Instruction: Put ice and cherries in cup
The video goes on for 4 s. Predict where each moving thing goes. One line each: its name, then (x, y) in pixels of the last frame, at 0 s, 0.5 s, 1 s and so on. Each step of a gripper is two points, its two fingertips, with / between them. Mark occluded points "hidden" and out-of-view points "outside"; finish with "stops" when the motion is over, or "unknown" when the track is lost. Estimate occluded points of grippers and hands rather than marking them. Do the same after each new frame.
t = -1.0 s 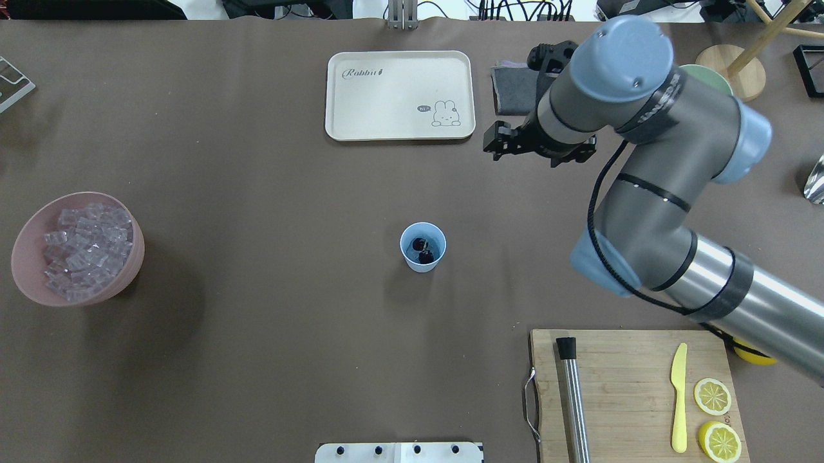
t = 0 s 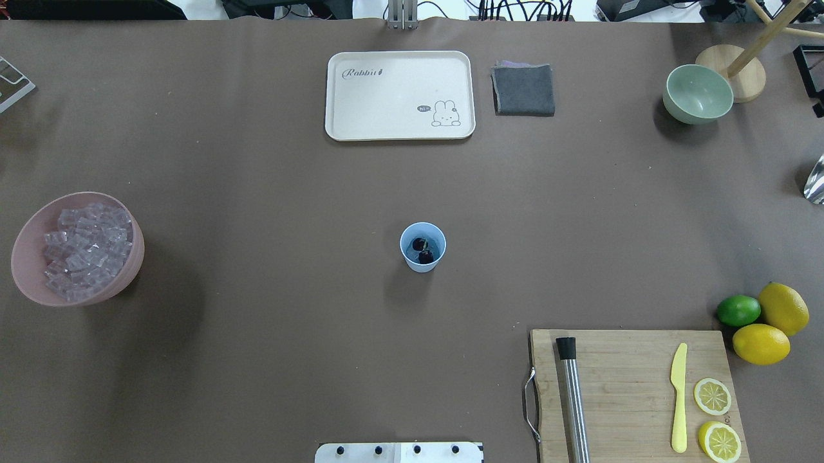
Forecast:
robot's right gripper: (822, 116)/outside outside outside outside outside outside stops

